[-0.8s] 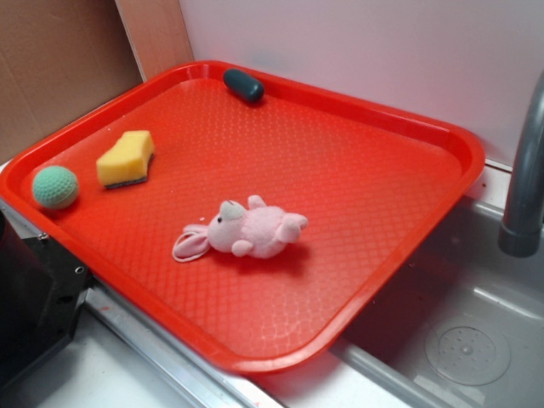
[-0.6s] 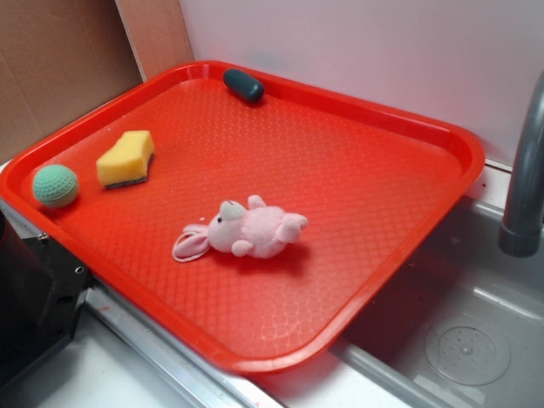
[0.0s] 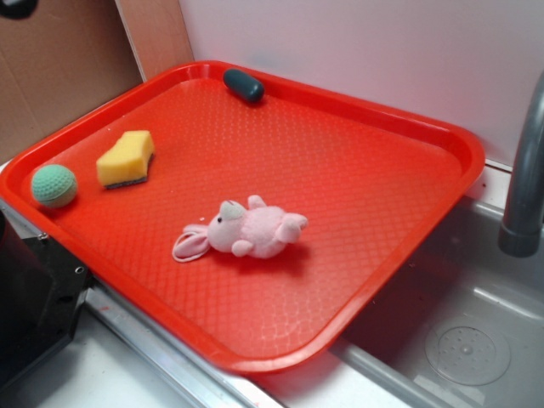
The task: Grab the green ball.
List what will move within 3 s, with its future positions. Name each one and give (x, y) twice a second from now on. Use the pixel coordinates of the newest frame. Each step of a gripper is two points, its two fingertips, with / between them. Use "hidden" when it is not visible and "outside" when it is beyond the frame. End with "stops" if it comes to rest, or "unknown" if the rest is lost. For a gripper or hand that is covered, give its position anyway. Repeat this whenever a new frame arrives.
green crocheted ball: (54, 186) (54, 186) (54, 186) (54, 188) (50, 188) (49, 162) (64, 109)
robot's right gripper: outside/(27, 12) outside/(40, 66) (28, 129)/(71, 143) (33, 185)/(75, 203) (40, 197)/(67, 209) (39, 174)/(61, 183) (60, 119)/(84, 127)

